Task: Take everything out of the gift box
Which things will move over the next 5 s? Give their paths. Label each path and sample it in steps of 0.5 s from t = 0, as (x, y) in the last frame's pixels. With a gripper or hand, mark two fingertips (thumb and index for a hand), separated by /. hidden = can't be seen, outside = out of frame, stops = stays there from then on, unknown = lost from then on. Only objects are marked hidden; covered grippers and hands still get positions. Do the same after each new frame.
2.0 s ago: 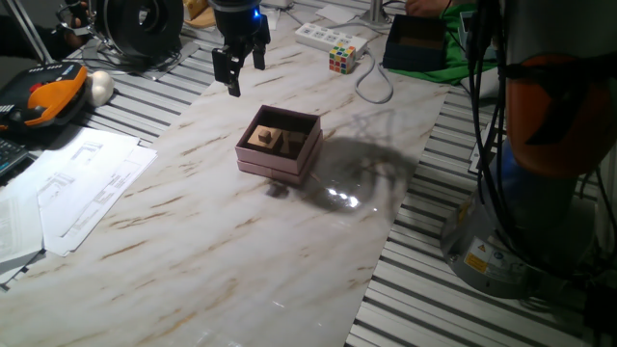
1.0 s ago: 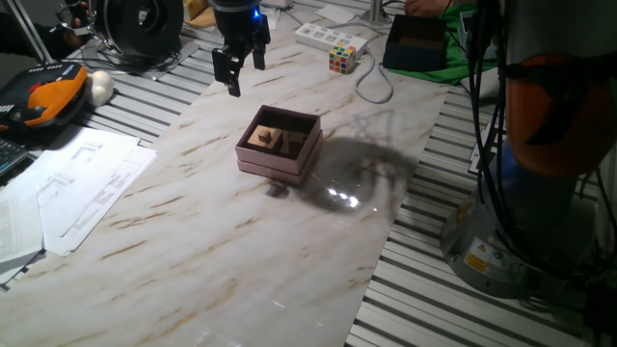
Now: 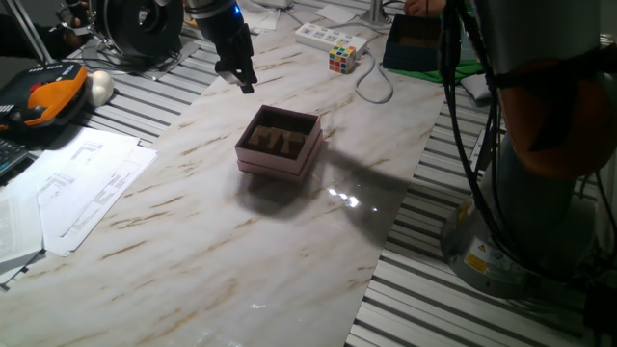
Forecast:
tiny wooden cube: (264, 136) (264, 136) (264, 136) (264, 136) (264, 136) (264, 136) (264, 136) (264, 136) (264, 134) (264, 121) (258, 87)
human hand on the left: (77, 20)/(80, 40) (76, 20)/(79, 40) (73, 17)/(76, 35) (64, 10)/(69, 19) outside (58, 9)/(67, 14) (61, 13)/(69, 22) (66, 9)/(72, 25) (67, 8)/(73, 24) (66, 2)/(74, 16) (67, 0)/(76, 5)
gripper: (250, 89)/(253, 80) (252, 84)/(252, 84) (251, 85)/(251, 85) (251, 85)/(251, 85) (250, 86)/(252, 84) (245, 104)/(253, 90) (256, 127)/(263, 112) (262, 144)/(268, 128) (266, 142)/(270, 129) (267, 120)/(268, 114) (261, 88)/(262, 81)

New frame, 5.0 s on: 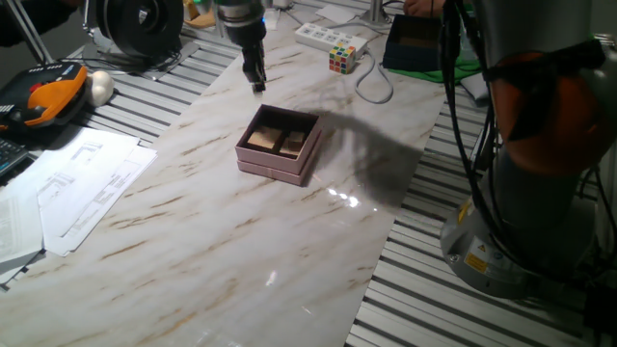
tiny wooden cube: (258, 87) (265, 81) (271, 104) (281, 131) stops
small wooden cube: (296, 141) (296, 141) (296, 141) (296, 141) (296, 141) (299, 139) (306, 135) (308, 132) stops
medium wooden block: (291, 151) (291, 151) (291, 151) (291, 151) (291, 151) (294, 149) (300, 145) (305, 144) stops
human hand on the right: (411, 14)/(405, 11) (411, 14)/(405, 11) (411, 14)/(406, 11) (413, 14)/(407, 11) outside (365, 86)/(351, 78) (323, 120)/(316, 109) (319, 120)/(310, 111) (362, 104)/(356, 98) (368, 109)/(363, 105) (368, 109)/(363, 105)
human hand on the left: (67, 0)/(76, 5) (67, 0)/(75, 5) (65, 1)/(74, 10) (66, 3)/(74, 18) (67, 4)/(75, 20) (64, 4)/(72, 19) (54, 6)/(63, 15) (48, 2)/(56, 8) (49, 3)/(58, 10) (51, 3)/(60, 11) (57, 4)/(66, 14)
gripper: (261, 88)/(262, 81) (267, 79)/(270, 66) (267, 97)/(271, 83) (273, 128)/(279, 112) (276, 130)/(282, 115) (274, 131)/(281, 116) (268, 132)/(277, 112) (267, 133)/(278, 111) (273, 130)/(281, 112) (282, 133)/(288, 112) (293, 134)/(298, 113)

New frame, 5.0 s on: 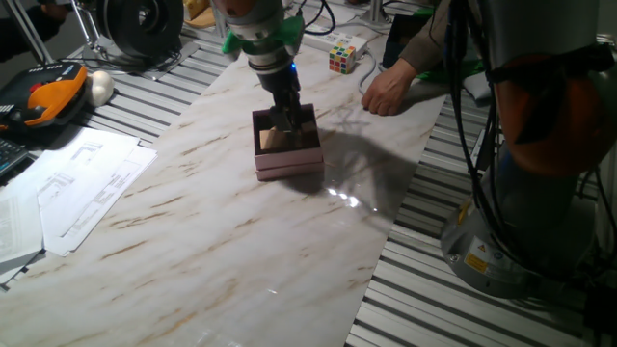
small wooden cube: (308, 130) (308, 130) (307, 129) (302, 120) (293, 103) (285, 98) hidden hidden hidden hidden hidden
gripper: (293, 134)/(298, 113) (301, 137)/(306, 116) (308, 140)/(311, 124) (304, 128)/(304, 119) (291, 102)/(292, 94) (279, 92)/(281, 83) (274, 92)/(277, 80) (271, 99)/(277, 82) (266, 120)/(273, 102) (265, 137)/(274, 116) (267, 146)/(276, 125)

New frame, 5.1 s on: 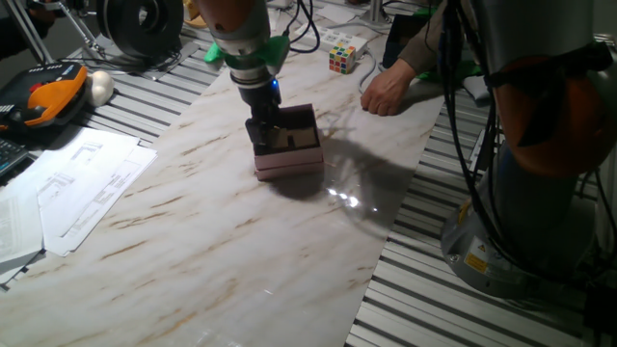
large wooden block: (275, 144) (275, 144) (274, 144) (274, 127) (275, 106) (279, 88) (281, 93) (289, 107) stops
gripper: (267, 146)/(276, 125) (267, 150)/(275, 129) (269, 153)/(277, 133) (268, 138)/(271, 121) (270, 104)/(272, 88) (276, 88)/(277, 73) (275, 90)/(277, 75) (270, 91)/(276, 69) (275, 106)/(282, 85) (286, 124)/(290, 103) (298, 138)/(301, 117)

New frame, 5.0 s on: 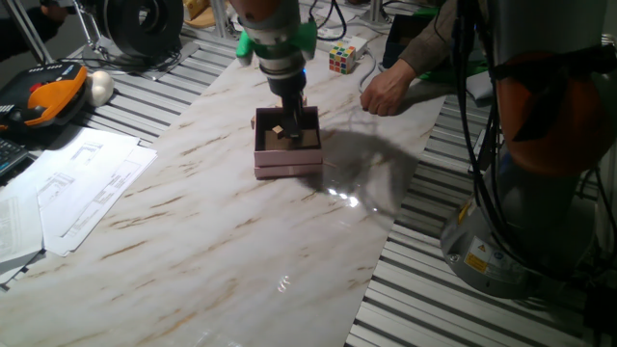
pink gift box: (287, 142) (287, 142) (287, 142) (286, 143) (286, 143) (286, 143) (287, 143) (288, 143) (296, 145) (331, 143) (338, 145)
tiny wooden cube: (278, 132) (278, 132) (278, 132) (278, 132) (278, 132) (278, 132) (278, 132) (278, 133) (294, 135) (326, 137) (330, 142)
medium wooden block: (306, 144) (306, 144) (305, 142) (301, 134) (294, 116) (286, 98) (275, 88) (248, 109) (224, 118) stops
human hand on the right: (367, 109)/(362, 105) (367, 109)/(362, 105) (367, 109)/(362, 105) (367, 109)/(362, 105) (367, 109)/(362, 105) (367, 109)/(362, 105) (361, 110)/(355, 105) (328, 117)/(319, 107) (336, 127)/(330, 116) (369, 123)/(362, 113) (376, 123)/(368, 114)
gripper: (298, 138)/(301, 117) (303, 147)/(306, 126) (306, 151)/(307, 132) (301, 140)/(302, 127) (287, 109)/(288, 96) (283, 83)/(285, 71) (279, 85)/(281, 74) (277, 89)/(281, 73) (271, 93)/(277, 74) (267, 103)/(275, 84) (266, 114)/(275, 94)

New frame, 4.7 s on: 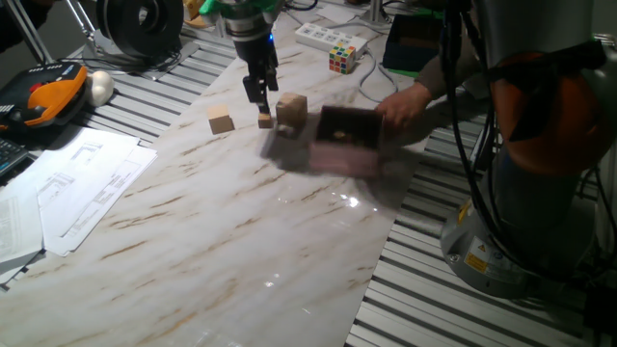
pink gift box: (347, 142) (332, 147) (316, 151) (319, 149) (334, 140) (317, 148) (284, 153) (280, 153) stops
tiny wooden cube: (339, 138) (324, 144) (310, 151) (320, 148) (338, 143) (321, 151) (289, 156) (284, 156) stops
human hand on the right: (384, 120)/(376, 110) (371, 126)/(363, 116) (357, 133)/(351, 123) (359, 130)/(352, 120) (372, 123)/(365, 115) (357, 130)/(351, 120) (326, 134)/(319, 123) (322, 132)/(314, 121) (319, 131)/(311, 120) (326, 127)/(318, 117) (335, 120)/(329, 111)
gripper: (266, 110)/(274, 90) (265, 115)/(274, 95) (262, 119)/(273, 99) (262, 121)/(273, 101) (259, 123)/(271, 103) (258, 131)/(268, 111) (260, 132)/(270, 111) (261, 122)/(272, 101) (265, 117)/(274, 96) (267, 117)/(275, 96) (263, 129)/(270, 108)

